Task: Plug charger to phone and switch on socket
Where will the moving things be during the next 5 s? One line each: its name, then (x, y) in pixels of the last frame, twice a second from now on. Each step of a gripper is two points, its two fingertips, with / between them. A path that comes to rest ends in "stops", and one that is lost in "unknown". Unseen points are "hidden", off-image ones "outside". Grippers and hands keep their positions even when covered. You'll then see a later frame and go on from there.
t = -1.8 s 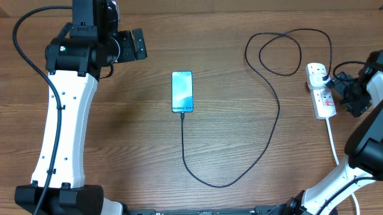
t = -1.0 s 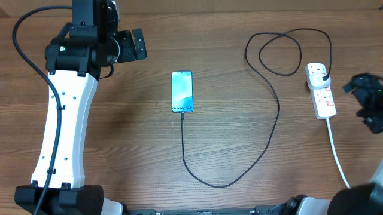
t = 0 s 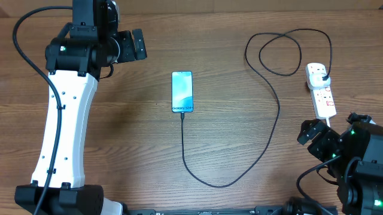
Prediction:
robot's left gripper: (110, 50)/(143, 44) (110, 51)/(143, 44) (110, 51)/(143, 44) (110, 51)/(143, 44) (110, 51)/(143, 44) (110, 51)/(143, 44) (110, 51)/(143, 44) (110, 51)/(143, 44) (106, 56)/(139, 50) (99, 115)/(131, 108) (88, 150)/(122, 142)
robot's right gripper: (305, 124)/(333, 144) (286, 106)/(313, 112) (279, 115)/(306, 115) (274, 118)/(303, 118) (271, 121)/(305, 118) stops

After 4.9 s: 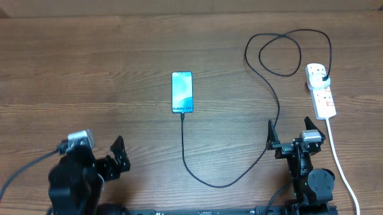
robot's left gripper: (86, 146)/(121, 138) (98, 141)/(131, 138) (101, 133)/(133, 132) (97, 126)/(130, 126) (93, 118)/(127, 119) (97, 126)/(129, 124) (94, 128)/(127, 125) stops

